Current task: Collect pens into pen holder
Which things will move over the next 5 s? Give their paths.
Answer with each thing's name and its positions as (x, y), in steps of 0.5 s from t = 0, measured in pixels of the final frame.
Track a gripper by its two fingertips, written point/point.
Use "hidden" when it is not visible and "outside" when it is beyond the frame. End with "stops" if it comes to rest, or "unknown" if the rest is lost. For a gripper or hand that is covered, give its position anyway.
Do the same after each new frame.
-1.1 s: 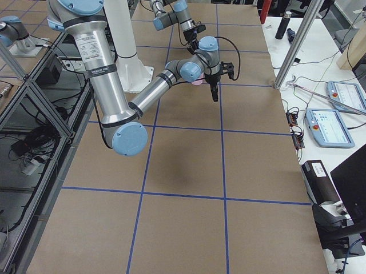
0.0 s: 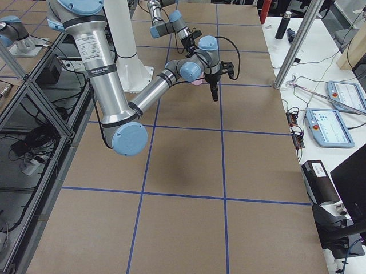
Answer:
robot's left gripper: (200, 65)/(199, 66) (202, 62)/(197, 66) (207, 49)/(201, 53) (216, 30)/(213, 34) (221, 11)/(218, 16) (213, 4)/(213, 7) (211, 1)/(211, 5) outside/(210, 3) outside/(208, 1) outside/(206, 2) outside/(205, 2)
robot's right gripper: (214, 89)/(216, 101) (214, 89)/(216, 101) (216, 96)/(218, 108) (220, 120)/(223, 134) (221, 153)/(226, 171) (227, 158)/(231, 177) (230, 159)/(234, 177) (225, 166)/(230, 185) (223, 168)/(227, 188) (218, 168)/(221, 188) (215, 168)/(217, 188)

